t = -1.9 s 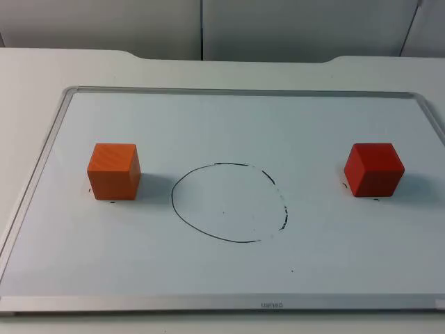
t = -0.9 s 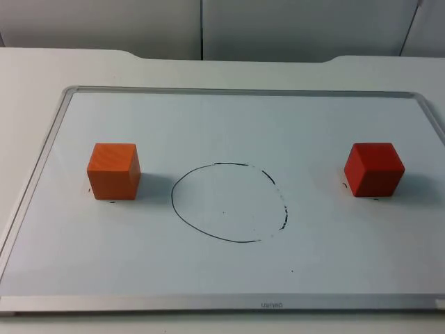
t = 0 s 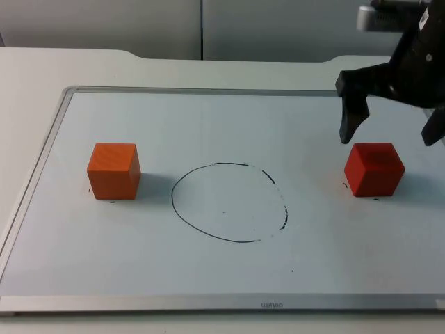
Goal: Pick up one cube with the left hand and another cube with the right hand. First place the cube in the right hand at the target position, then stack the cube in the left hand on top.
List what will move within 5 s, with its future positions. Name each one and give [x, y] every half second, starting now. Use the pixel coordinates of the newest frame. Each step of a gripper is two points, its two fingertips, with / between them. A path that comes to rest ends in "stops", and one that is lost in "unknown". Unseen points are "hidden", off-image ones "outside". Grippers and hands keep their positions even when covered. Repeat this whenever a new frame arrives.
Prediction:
red cube: [373, 170] [392, 138] [411, 107] [426, 82] hidden hidden hidden hidden hidden hidden hidden
left gripper: outside outside outside outside outside outside [49, 57]/[138, 54] [73, 167]/[154, 162] [80, 176]/[153, 170] [87, 185]/[151, 177] [89, 177]/[145, 176]
right gripper: [344, 143]/[427, 145] [364, 125]/[433, 123] [384, 106]/[440, 102] [400, 92]/[444, 85] outside outside outside outside outside outside outside

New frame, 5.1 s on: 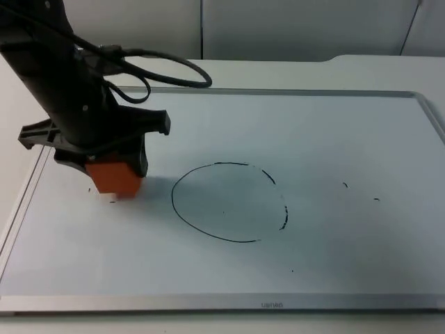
orange cube: [115, 166] [75, 52] [26, 17] [12, 29] [11, 29] [11, 29] [12, 29] [15, 30] [18, 30] [57, 46] [149, 87]
red cube: hidden hidden [364, 40] [272, 136] [245, 169] [242, 187] [237, 188] [234, 188] [230, 187] stops
left gripper: [90, 175]/[143, 175] [36, 52]/[115, 67] [0, 8]/[50, 33] [0, 22]/[35, 49] [0, 22]/[33, 49] [0, 22]/[33, 49] [0, 22]/[35, 49] [0, 22]/[38, 49] [0, 22]/[41, 49] [36, 39]/[81, 66] [128, 80]/[177, 109]
right gripper: outside outside [336, 54]/[384, 29] [250, 151]/[288, 127] [226, 185]/[261, 160] [224, 203]/[257, 177] [220, 180]/[257, 154] [216, 120]/[264, 95] [212, 60]/[271, 35] [210, 24]/[275, 0] outside

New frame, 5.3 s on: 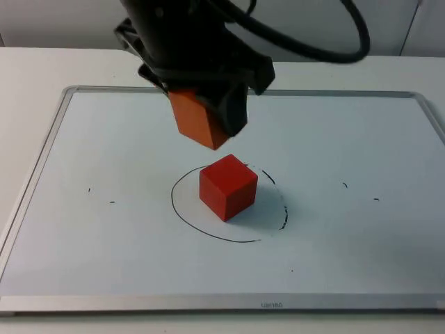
orange cube: [205, 111] [216, 134] [225, 153] [229, 157] [230, 160] stops
left gripper: [182, 105]/[234, 134] [195, 127]/[241, 157] [205, 146]/[245, 176] [208, 150]/[247, 181] [203, 161]/[254, 191] [219, 85]/[282, 108] outside outside outside outside outside

